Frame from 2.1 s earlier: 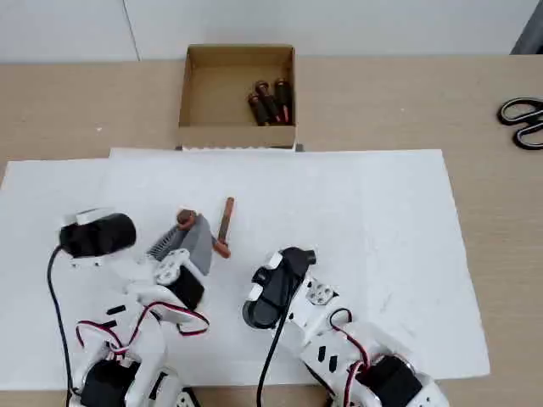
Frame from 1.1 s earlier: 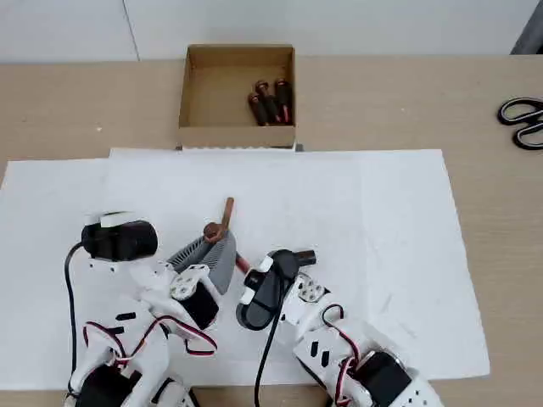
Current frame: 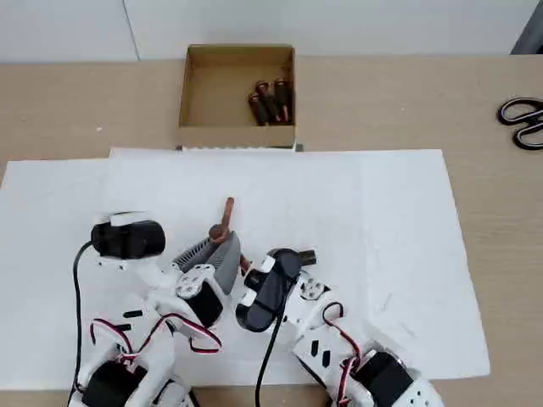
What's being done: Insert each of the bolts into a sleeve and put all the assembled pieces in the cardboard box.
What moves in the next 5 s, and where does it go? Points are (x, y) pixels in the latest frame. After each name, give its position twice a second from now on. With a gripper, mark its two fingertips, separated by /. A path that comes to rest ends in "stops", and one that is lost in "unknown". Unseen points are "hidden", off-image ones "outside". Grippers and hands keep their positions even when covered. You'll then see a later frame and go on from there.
copper-colored bolt: (233, 252) (243, 273) (241, 269) (238, 266) (238, 265) (245, 267) (256, 265) (275, 251) (293, 237) (305, 228) hidden
black sleeve: (253, 279) hidden hidden hidden hidden hidden (253, 263) (272, 249) (291, 235) (303, 226) hidden
left gripper: (218, 236)/(234, 231) (229, 258)/(249, 256) (225, 253)/(248, 253) (220, 248)/(247, 250) (219, 244)/(245, 248) (222, 245)/(249, 252) (221, 249)/(251, 259) (197, 249)/(218, 255) (172, 248)/(185, 250) (158, 248)/(165, 248) (157, 247)/(164, 247)
right gripper: (246, 284)/(259, 269) (239, 274)/(254, 259) (239, 273)/(254, 258) (239, 272)/(254, 257) (238, 268)/(253, 253) (237, 263)/(252, 247) (241, 258)/(257, 242) (259, 245)/(277, 231) (278, 233)/(297, 220) (280, 188)/(300, 177) (262, 115)/(281, 106)

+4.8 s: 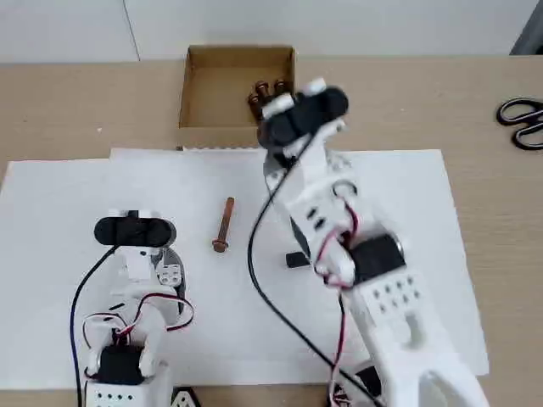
left gripper: (158, 248)/(165, 248) (155, 247)/(163, 247) (154, 247)/(162, 247) (154, 247)/(162, 247) (154, 247)/(162, 247) (154, 247)/(162, 247) (151, 246)/(159, 246) (137, 245)/(144, 244) stops
right gripper: (267, 131)/(287, 123) (255, 91)/(273, 81) (249, 95)/(267, 85) (248, 101)/(281, 68) (253, 107)/(293, 61) (267, 133)/(301, 80) (289, 214)/(290, 175) (289, 265)/(279, 226) (295, 275)/(283, 241) (298, 271)/(291, 248) (299, 248)/(294, 227)

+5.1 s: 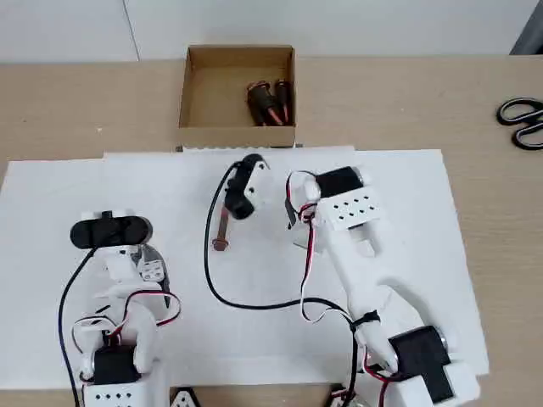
copper-colored bolt: (223, 224) (223, 224) (223, 224) (223, 224) (223, 224) (223, 224) (223, 224) (221, 224) (216, 224) (201, 227) (187, 229)
left gripper: (137, 245)/(145, 244) (170, 238)/(177, 238) (167, 211)/(177, 211) (175, 190)/(193, 190) (197, 212)/(224, 214) (204, 220)/(231, 222) (213, 212)/(239, 220) (211, 220)/(232, 228) (207, 228)/(224, 233) (198, 231)/(210, 230) (189, 235)/(197, 227)
right gripper: (299, 243)/(294, 223) (328, 217)/(335, 197) (358, 233)/(372, 218) (380, 263)/(395, 252) (396, 265)/(412, 256) stops

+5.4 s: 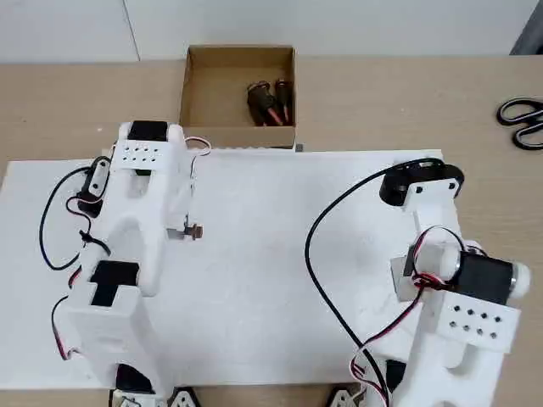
left gripper: (182, 237)/(186, 225) (183, 238)/(188, 216) (154, 237)/(196, 201) (151, 235)/(205, 222) (144, 205)/(205, 195) (148, 202)/(174, 208) (156, 214)/(166, 217) (159, 223)/(166, 234) (170, 233)/(173, 254) (178, 232)/(180, 254) (185, 232)/(186, 253)

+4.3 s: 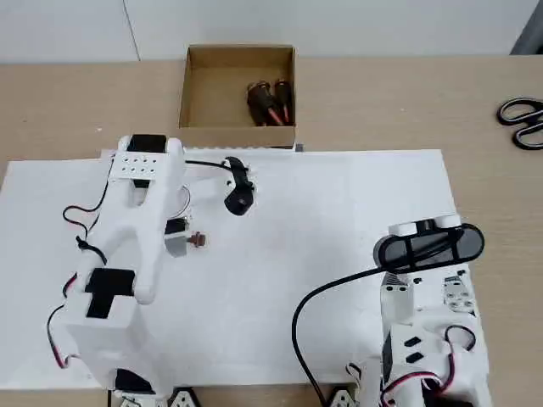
copper-colored bolt: (176, 237) (176, 239) (176, 240) hidden (193, 176) (176, 210) (169, 236) (185, 237) (202, 239) (216, 245) (225, 256)
left gripper: (175, 232)/(177, 255) (182, 232)/(183, 253) (184, 232)/(186, 247) (185, 199)/(193, 208) (188, 172)/(202, 176) (165, 194)/(182, 193) (153, 215)/(172, 212) (169, 219)/(188, 215) (185, 223)/(204, 218) (199, 230)/(218, 225) (209, 240)/(229, 237)
right gripper: (395, 259)/(417, 255) (395, 259)/(417, 255) (395, 259)/(417, 255) (389, 263)/(410, 258) (391, 248)/(412, 244) (344, 245)/(365, 238) (297, 249)/(316, 238) (268, 256)/(286, 244) (240, 263)/(256, 249) (222, 265)/(238, 251) (222, 261)/(238, 247)

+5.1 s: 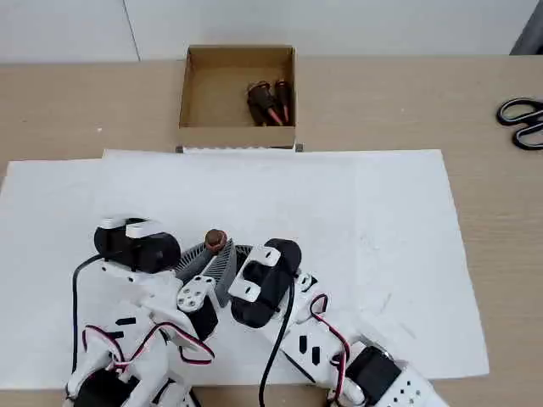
copper-colored bolt: (227, 259) (235, 265) (236, 265) (242, 258) (257, 240) (272, 219) hidden hidden hidden hidden (208, 89)
black sleeve: (234, 263) (232, 260) (232, 260) (240, 254) (255, 238) (271, 218) hidden hidden hidden hidden (206, 97)
left gripper: (211, 242)/(232, 239) (216, 236)/(257, 245) (213, 231)/(257, 244) (168, 220)/(188, 225) (144, 226)/(150, 225) (150, 245)/(157, 244) stops
right gripper: (222, 260)/(238, 246) (220, 257)/(236, 241) (220, 258)/(236, 242) (226, 251)/(243, 235) (240, 234)/(260, 219) (252, 195)/(273, 181) (243, 145)/(262, 133) (233, 95)/(251, 85) (225, 77)/(253, 60) (220, 74)/(259, 51) (225, 53)/(265, 34)

